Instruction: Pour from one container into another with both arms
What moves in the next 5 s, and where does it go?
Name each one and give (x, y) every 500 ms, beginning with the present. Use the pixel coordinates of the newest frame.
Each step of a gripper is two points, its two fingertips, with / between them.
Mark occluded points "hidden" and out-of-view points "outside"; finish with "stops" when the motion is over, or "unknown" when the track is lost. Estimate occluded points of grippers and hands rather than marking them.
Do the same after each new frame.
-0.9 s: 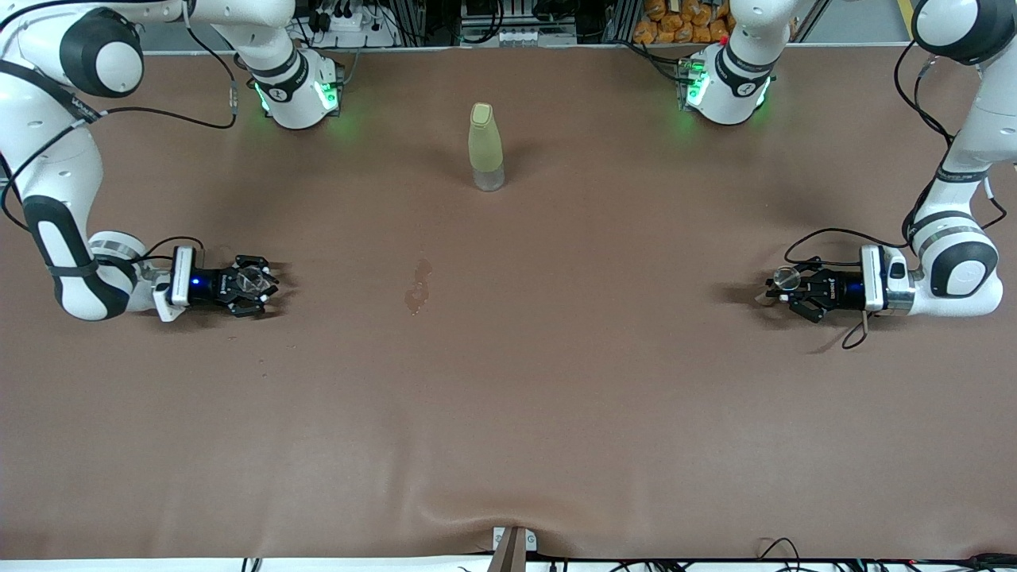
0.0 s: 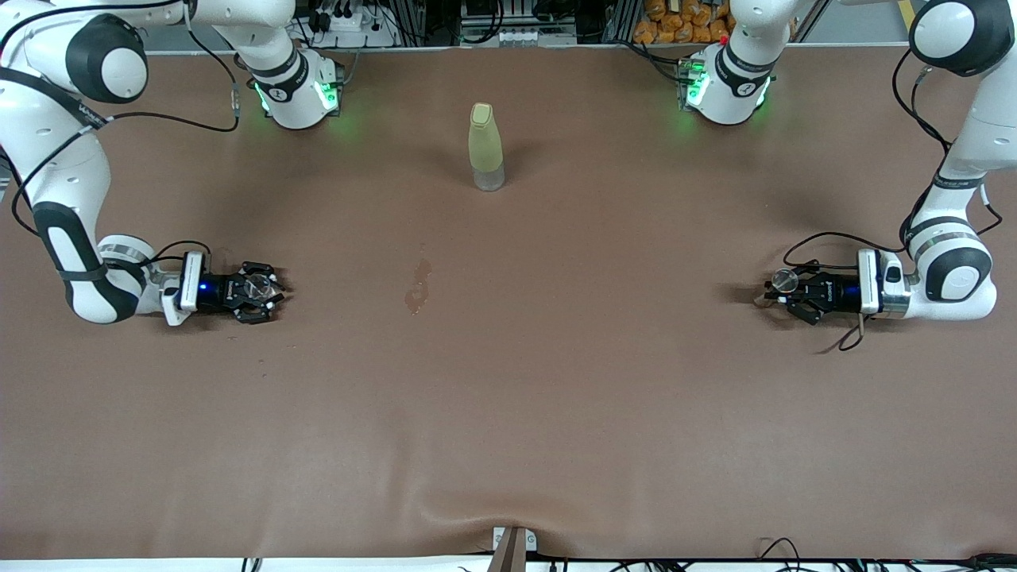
robot's left gripper: (766, 286)/(766, 295) (772, 288)/(772, 297) (768, 284)/(768, 293) (766, 279)/(766, 295) (775, 270)/(776, 309) (819, 271)/(821, 313) (880, 274)/(886, 320) (896, 272)/(905, 324) (893, 261)/(912, 310) (876, 255)/(912, 295) (871, 258)/(919, 282)
robot's right gripper: (288, 296)/(289, 288) (285, 307)/(287, 280) (274, 320)/(278, 282) (233, 327)/(238, 287) (177, 314)/(183, 270) (145, 275)/(158, 232) (117, 223)/(150, 193) (115, 195)/(161, 173) (111, 185)/(167, 176) (85, 205)/(146, 192) (61, 219)/(126, 205)

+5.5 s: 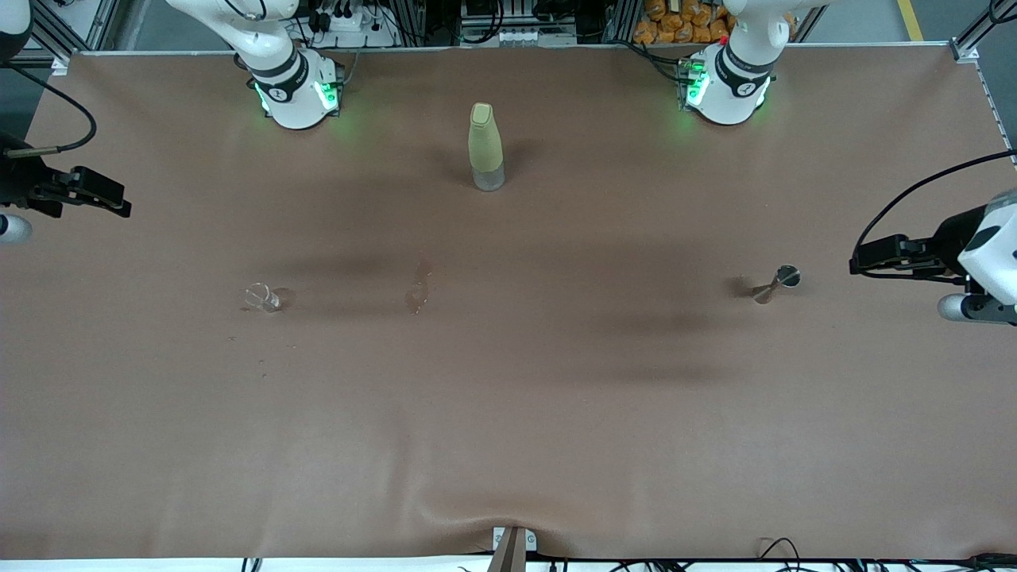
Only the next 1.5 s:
robot's left gripper: (855, 268)/(913, 272) (835, 272)/(892, 269) (805, 294)/(861, 287) (839, 292)/(897, 284)

